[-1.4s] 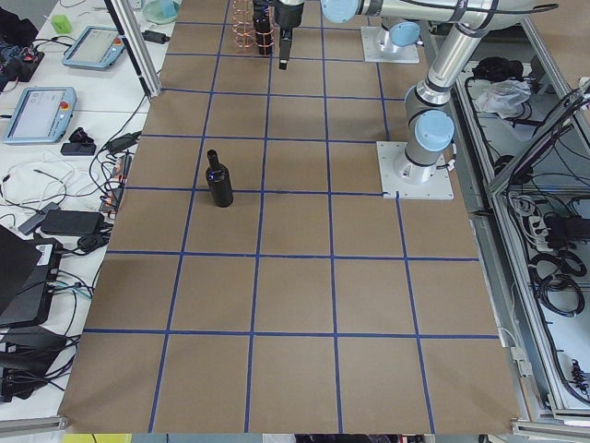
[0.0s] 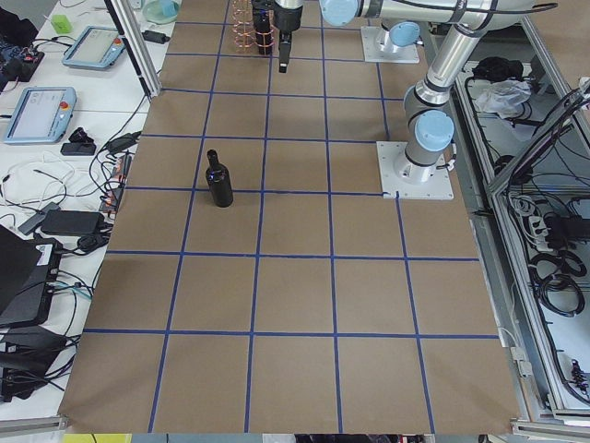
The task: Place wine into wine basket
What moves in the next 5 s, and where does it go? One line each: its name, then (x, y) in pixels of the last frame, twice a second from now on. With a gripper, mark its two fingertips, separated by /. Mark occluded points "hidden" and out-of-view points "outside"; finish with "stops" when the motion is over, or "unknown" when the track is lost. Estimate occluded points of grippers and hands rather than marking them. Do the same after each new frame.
dark wine bottle: (218, 182) (218, 182) (218, 182) (218, 182) (218, 182) (218, 182) (218, 182) (218, 182) (219, 181) (219, 179) (223, 159)
robot's left gripper: (283, 72)/(283, 55) (284, 74)/(284, 56) (275, 88)/(274, 68) (248, 118)/(250, 96) (221, 148)/(224, 125) (212, 164)/(216, 140) (209, 170)/(212, 148) (209, 172)/(212, 152) (212, 170)/(214, 158) (215, 168)/(216, 159) (214, 149)/(215, 141)

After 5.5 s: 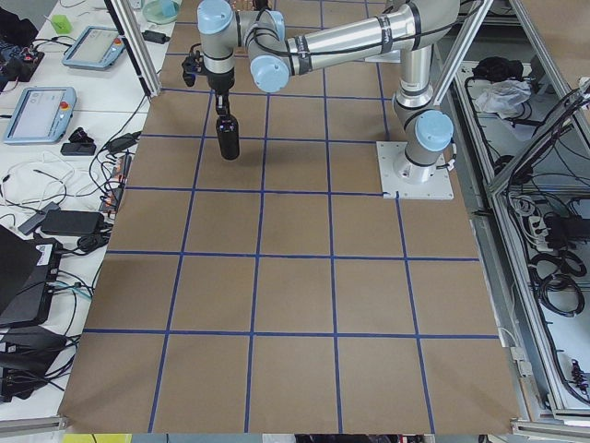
dark wine bottle: (228, 132) (258, 92) (276, 81) (286, 77) (290, 79) (292, 80) stops
robot's left gripper: (232, 107)/(232, 100) (254, 77)/(254, 70) (277, 63)/(276, 57) (287, 63)/(287, 57) (291, 63)/(290, 58) (293, 64)/(293, 58) (294, 65)/(294, 59) (292, 62)/(290, 46) (271, 58)/(267, 40) (269, 76)/(264, 57) (275, 89)/(269, 71)
robot's right gripper: outside outside outside outside outside outside outside outside outside outside (297, 45)/(298, 30)

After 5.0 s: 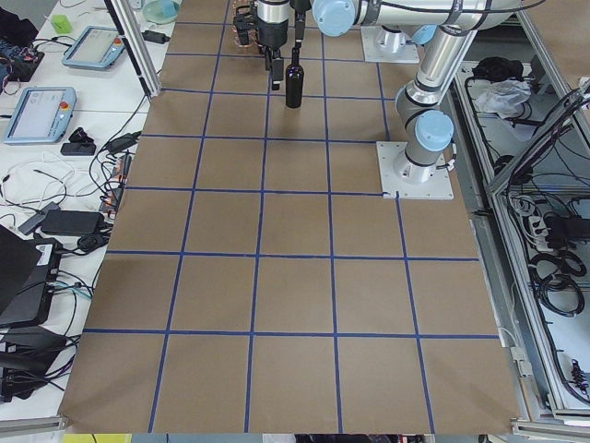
dark wine bottle: (294, 81) (294, 81) (294, 81) (294, 81) (294, 81) (294, 79) (293, 73) (293, 67) (288, 57) (280, 44) hidden
robot's left gripper: (275, 89)/(269, 71) (281, 90)/(274, 71) (284, 89)/(277, 71) (285, 89)/(278, 71) (284, 91)/(278, 72) stops
robot's right gripper: (297, 44)/(298, 30) (299, 61)/(299, 46) (296, 63)/(295, 49) (293, 62)/(292, 50) (293, 64)/(292, 52) (294, 65)/(293, 55) (293, 63)/(293, 58) (292, 60)/(292, 55) (284, 18)/(284, 13) outside outside

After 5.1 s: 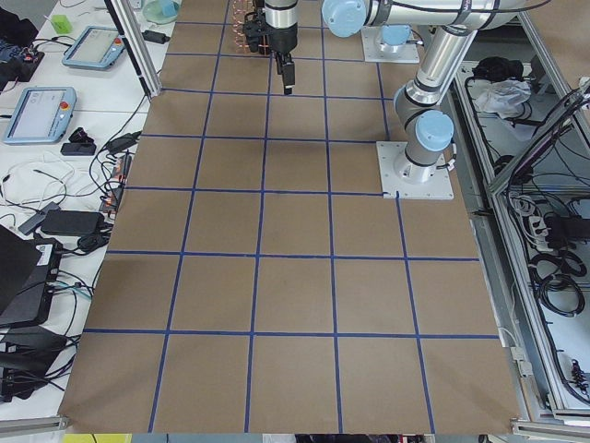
robot's left gripper: (288, 94)/(281, 75) (289, 95)/(282, 76) (289, 95)/(282, 76) (288, 95)/(282, 76) (288, 89)/(281, 70) (289, 77)/(284, 58) (292, 71)/(287, 53) stops

